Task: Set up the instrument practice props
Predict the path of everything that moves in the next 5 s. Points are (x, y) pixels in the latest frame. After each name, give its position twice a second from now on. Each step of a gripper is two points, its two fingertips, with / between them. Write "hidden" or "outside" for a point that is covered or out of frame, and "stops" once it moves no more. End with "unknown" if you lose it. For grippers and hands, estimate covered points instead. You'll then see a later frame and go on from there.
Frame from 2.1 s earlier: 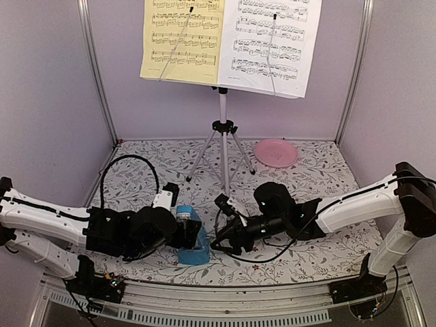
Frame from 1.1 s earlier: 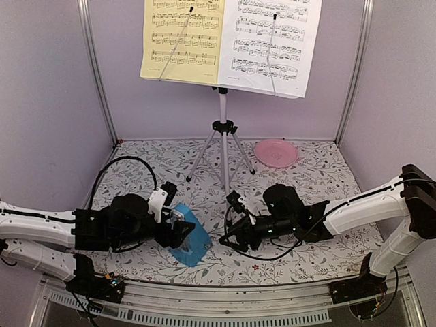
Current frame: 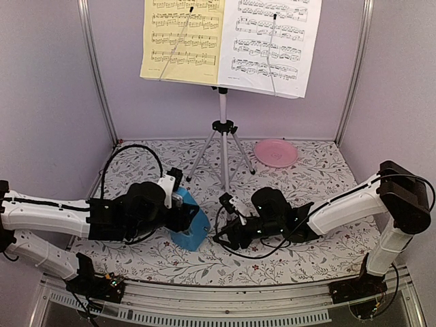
blue metronome: (189, 221) (192, 219) (193, 219) (195, 218) (198, 214) (198, 212) (198, 211) (197, 209) (196, 206) (194, 205) (197, 215)
clear plastic metronome cover: (179, 217) (181, 215) (182, 215) (184, 215) (185, 214) (186, 212) (186, 211) (185, 209) (184, 206) (183, 205) (190, 210)
robot's left gripper: (179, 201)/(197, 207) (183, 198)/(199, 206) (185, 197)/(201, 207) (187, 196)/(203, 206) (189, 192)/(203, 207) (191, 190)/(205, 206) (190, 189)/(205, 204) (189, 188)/(204, 203) (189, 184)/(205, 199) (187, 182)/(203, 196) (194, 192)/(209, 204)
robot's right gripper: (214, 238)/(222, 231) (208, 236)/(215, 228) (210, 236)/(214, 231) (213, 236)/(217, 231) (219, 237)/(224, 229) (213, 232)/(219, 224) (210, 226)/(213, 222) (211, 223)/(211, 222) (212, 217)/(213, 217) (211, 215)/(211, 215) (213, 221)/(219, 218)

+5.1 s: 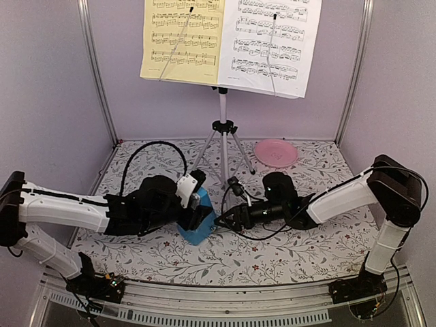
blue metronome: (198, 218) (201, 217) (204, 215) stops
robot's left gripper: (195, 195)/(210, 208) (201, 192)/(216, 203) (196, 179)/(218, 192) (185, 183)/(203, 196) (192, 189)/(204, 200) (193, 189)/(204, 198) (195, 187)/(204, 195) (191, 190)/(200, 198) stops
robot's right gripper: (215, 221)/(222, 218) (221, 215)/(230, 210) (217, 189)/(233, 181) (206, 173)/(224, 168) (201, 184)/(219, 179) (201, 184)/(219, 180) (201, 183)/(219, 179) (200, 186)/(217, 181) (199, 188)/(216, 182) (201, 188)/(217, 183) (203, 189)/(219, 184)

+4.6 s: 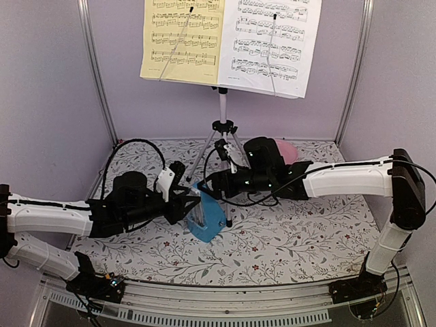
robot's left gripper: (191, 192)/(200, 200) (191, 192)/(199, 200) (199, 187)/(208, 195) (196, 190)/(204, 198) (191, 193)/(199, 201) (192, 191)/(200, 200) (191, 184)/(204, 195) (195, 180)/(207, 190) (197, 185)/(205, 192) (192, 188)/(200, 195) (191, 189)/(198, 197)
robot's right gripper: (202, 189)/(218, 183) (203, 189)/(219, 183) (207, 184)/(224, 179) (204, 189)/(218, 186) (201, 193)/(213, 190) (203, 193)/(214, 190) (206, 191)/(216, 188) (206, 191)/(216, 188) (206, 191)/(215, 188) (202, 193)/(211, 190) (201, 194)/(208, 191)

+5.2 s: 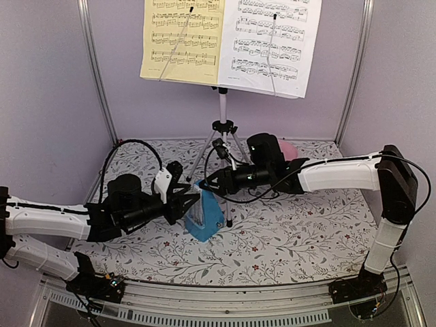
clear plastic metronome cover: (195, 208) (189, 213) (164, 209) (154, 225) stops
robot's left gripper: (192, 189)/(199, 197) (185, 191)/(192, 199) (161, 185)/(169, 190) (157, 198)/(165, 200) (155, 196)/(169, 200) (160, 193)/(165, 197) (181, 195)/(190, 207) (193, 195)/(201, 208) (201, 204)/(208, 218) (216, 226)/(221, 243) (180, 197)/(192, 213)
robot's right gripper: (204, 192)/(211, 189) (204, 190)/(211, 187) (204, 190)/(213, 185) (205, 191)/(216, 185) (216, 206)/(232, 198) (216, 200)/(232, 193) (213, 196)/(228, 192) (215, 197)/(230, 192) (220, 199)/(235, 195) (224, 199)/(240, 195) (225, 199)/(241, 195)

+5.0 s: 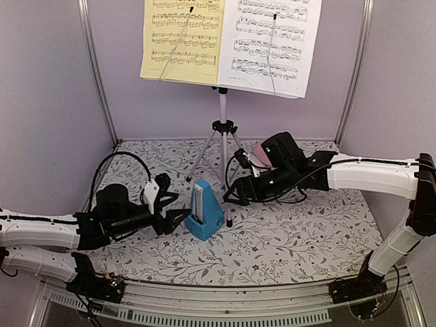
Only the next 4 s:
robot's left gripper: (179, 196)/(190, 211) (190, 199)/(201, 215) (196, 198)/(204, 213) (205, 210)/(212, 226) (230, 235)/(233, 253) (249, 217)/(252, 241) (202, 137)/(215, 158) (151, 131)/(172, 140) (129, 154)/(149, 148)
robot's right gripper: (225, 199)/(241, 195) (225, 199)/(241, 195) (225, 199)/(241, 195) (225, 199)/(241, 195) (230, 195)/(248, 192) (240, 182)/(259, 181) (239, 179)/(260, 178) (247, 179)/(268, 178) (276, 172)/(294, 176)

